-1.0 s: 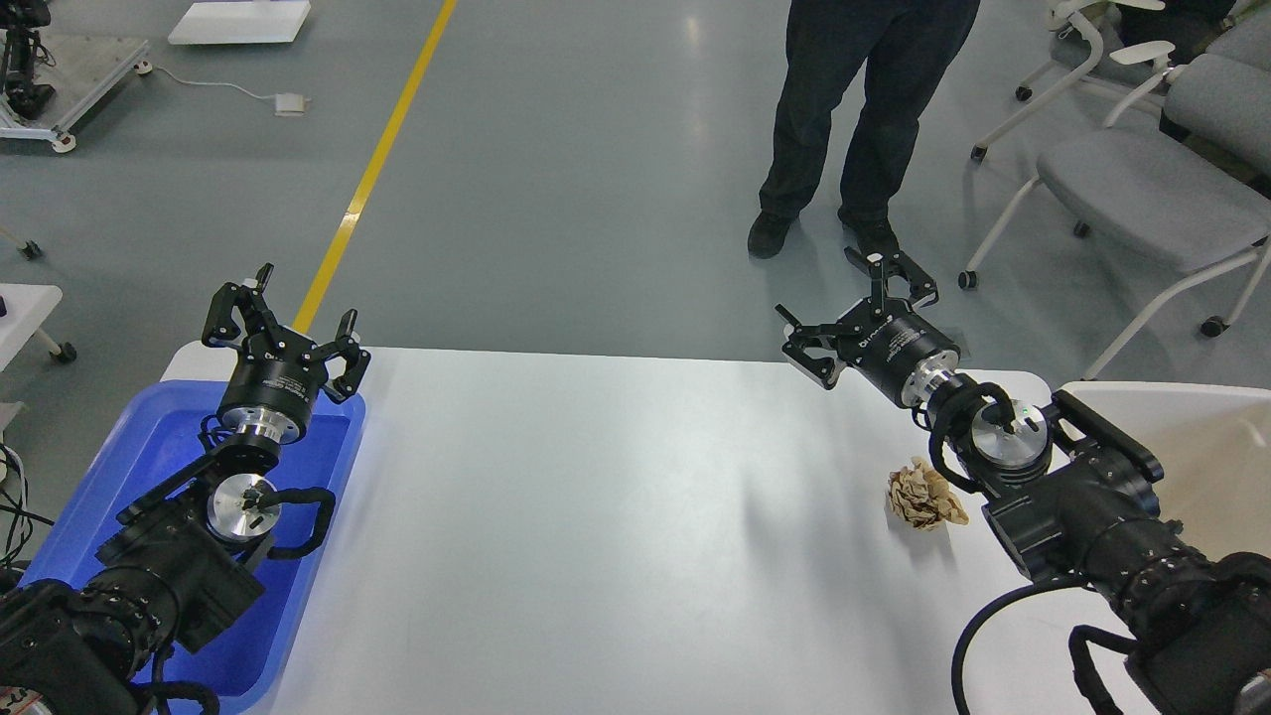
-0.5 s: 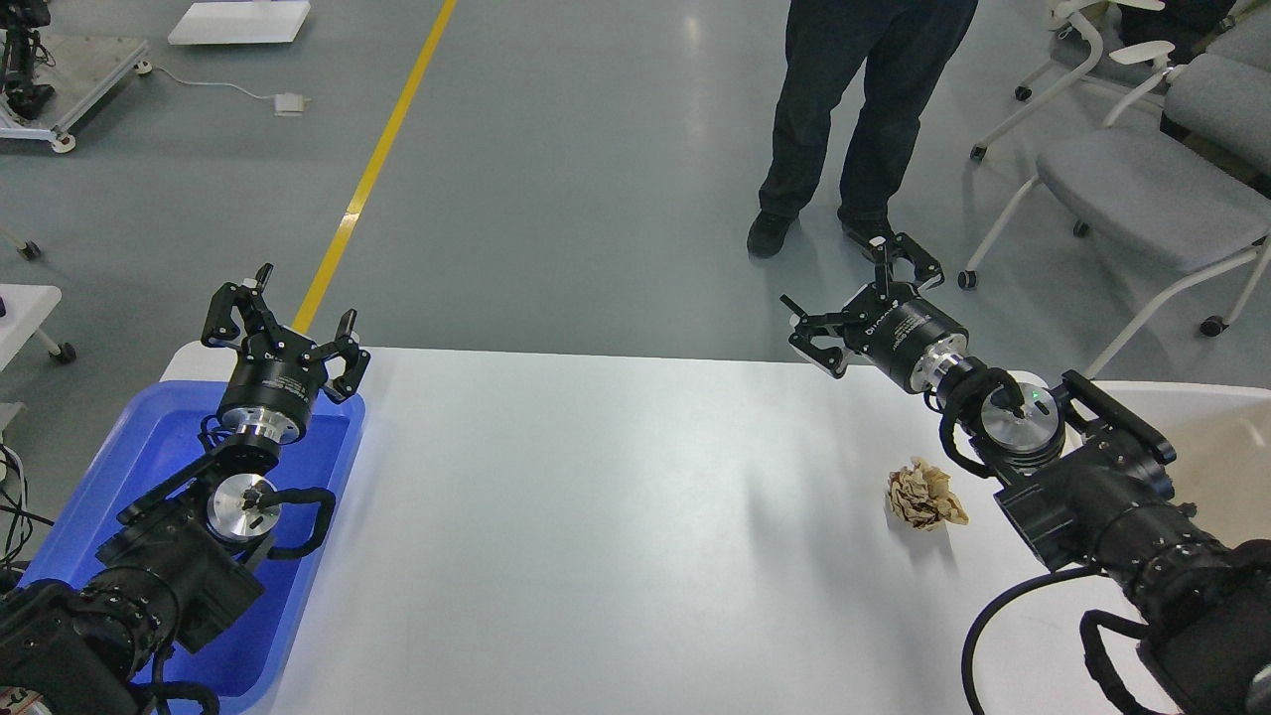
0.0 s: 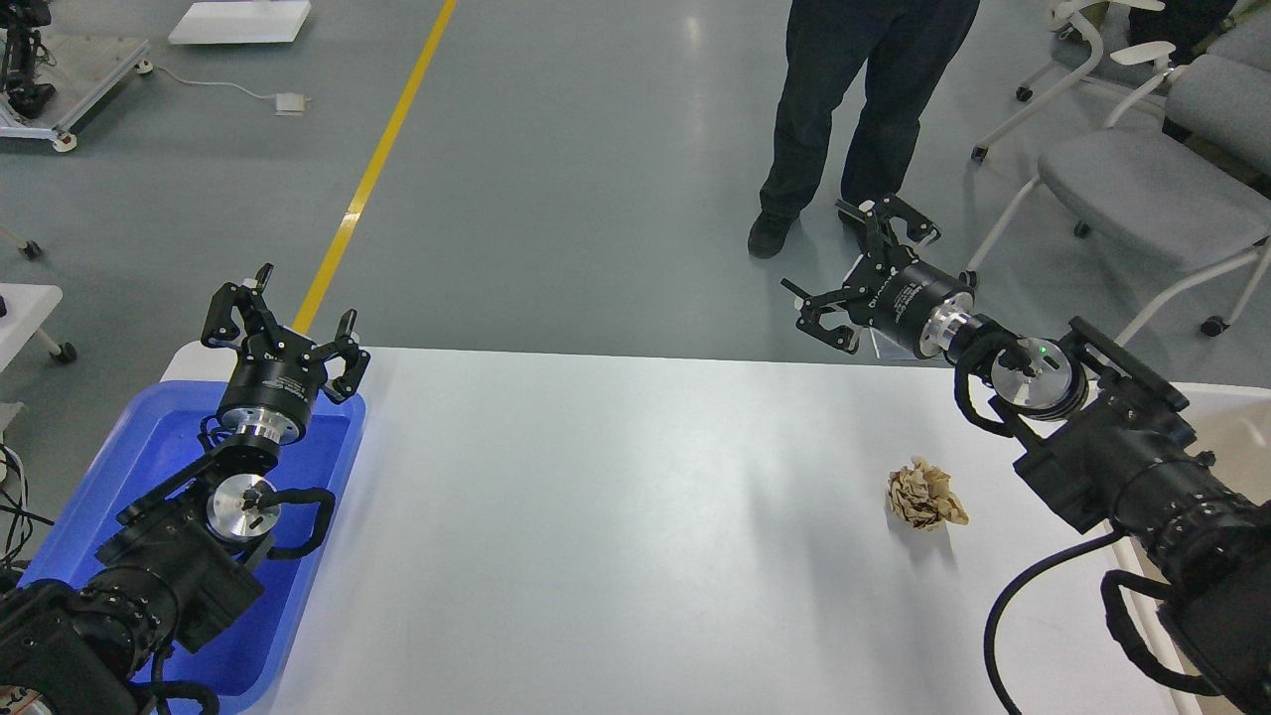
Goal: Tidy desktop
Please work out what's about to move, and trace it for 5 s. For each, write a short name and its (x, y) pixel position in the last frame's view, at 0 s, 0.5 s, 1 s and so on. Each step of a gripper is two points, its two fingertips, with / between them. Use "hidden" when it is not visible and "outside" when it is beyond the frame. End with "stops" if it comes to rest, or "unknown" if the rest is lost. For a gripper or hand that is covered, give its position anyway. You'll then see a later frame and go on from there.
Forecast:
crumpled brown paper ball: (924, 496) (924, 496) (924, 496) (924, 496) (924, 496) (923, 496) (912, 495) (919, 450) (986, 331) (1141, 290) (1223, 374)
robot's right gripper: (846, 203)/(796, 274) (868, 251)/(874, 327) (917, 315)/(974, 356) (887, 396)/(952, 412) (873, 461)/(938, 465) (878, 471)/(943, 472) (896, 472)/(896, 472) (898, 446)/(898, 446) (953, 323)/(953, 323) (1103, 242)/(1103, 242) (1254, 345)/(1254, 345)

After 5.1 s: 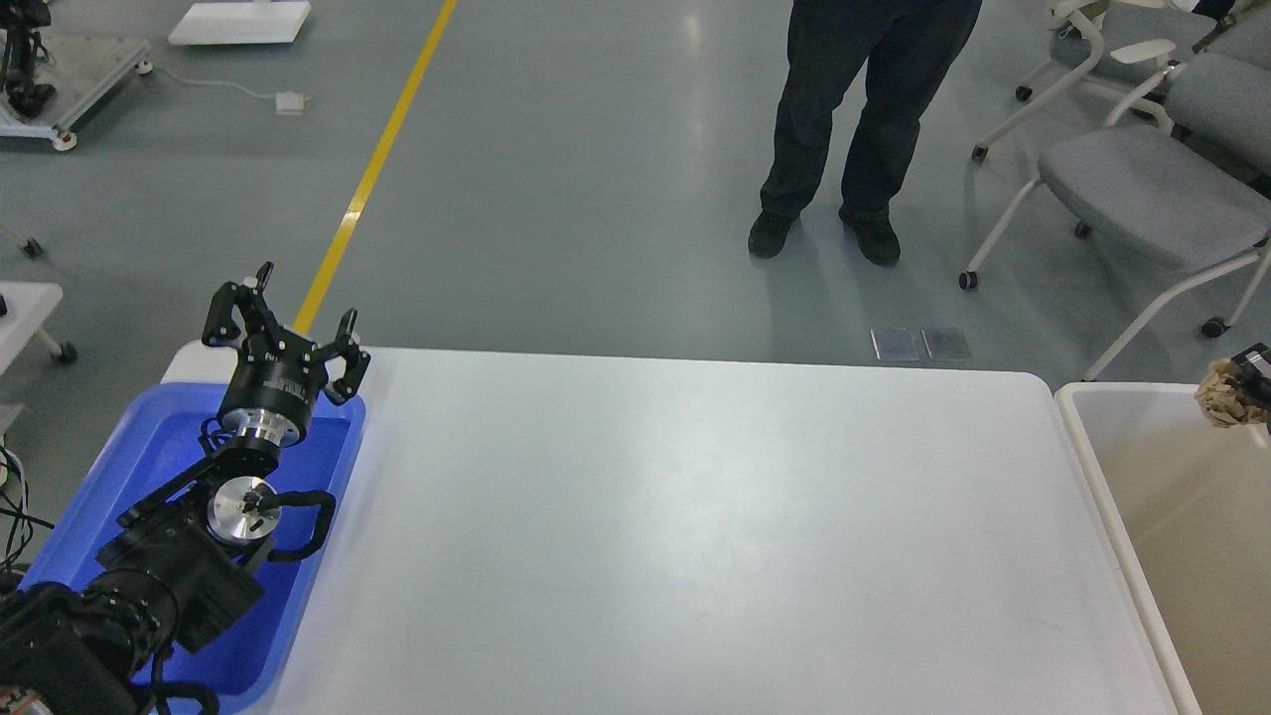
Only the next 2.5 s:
crumpled brown paper ball: (1233, 395) (1231, 526) (1247, 560) hidden hidden hidden
robot's right gripper: (1257, 373)/(1257, 373) (1269, 515)/(1269, 515) outside outside (1269, 390)/(1214, 456) (1085, 218)/(1006, 265)

